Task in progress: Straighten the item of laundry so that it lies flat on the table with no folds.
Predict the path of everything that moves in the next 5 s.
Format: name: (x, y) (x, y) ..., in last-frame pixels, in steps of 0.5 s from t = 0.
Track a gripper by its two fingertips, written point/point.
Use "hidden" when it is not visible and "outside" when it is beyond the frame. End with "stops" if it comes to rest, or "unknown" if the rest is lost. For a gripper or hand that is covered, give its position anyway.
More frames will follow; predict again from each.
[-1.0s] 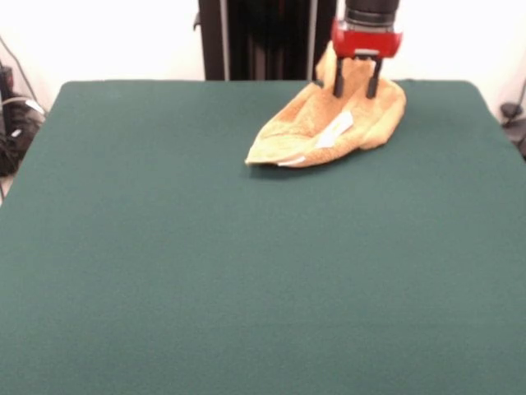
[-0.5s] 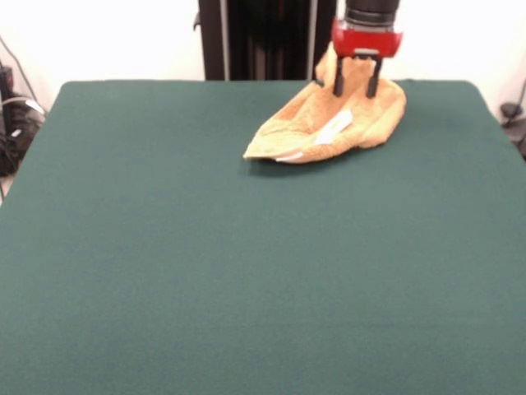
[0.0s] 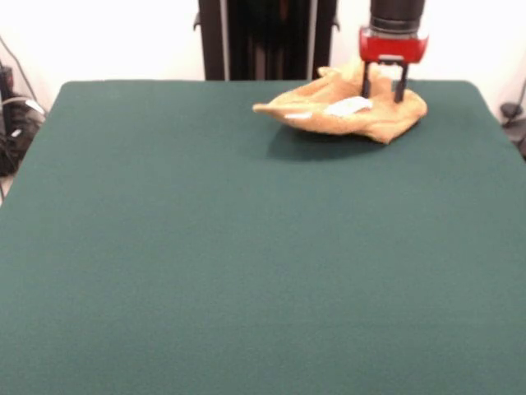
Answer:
orange towel: (348, 105) (348, 105) (347, 105) (342, 111) (341, 111) (335, 112) stops
gripper: (395, 101)/(371, 99) (412, 98)/(387, 96) (420, 95)/(396, 94) (425, 93)/(401, 92) (414, 105)/(390, 101) (404, 112)/(384, 104) (421, 69)/(401, 60) (431, 30)/(410, 20) (409, 51)/(388, 41) (409, 60)/(388, 50) (397, 89)/(376, 80)

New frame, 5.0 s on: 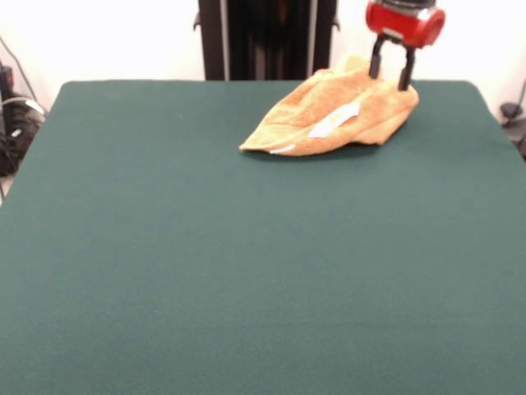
orange towel: (335, 112) (336, 111) (338, 108) (342, 108) (346, 103) (370, 82) (380, 70) (366, 79) (350, 84) (351, 68) (353, 24)
gripper: (397, 89)/(376, 80) (393, 113)/(371, 104) (382, 115)/(377, 112) (381, 115)/(381, 115) (384, 105)/(384, 105) (407, 43)/(407, 43) (406, 27)/(406, 27) (385, 31)/(385, 31) (367, 34)/(367, 34) (368, 14)/(368, 14) outside

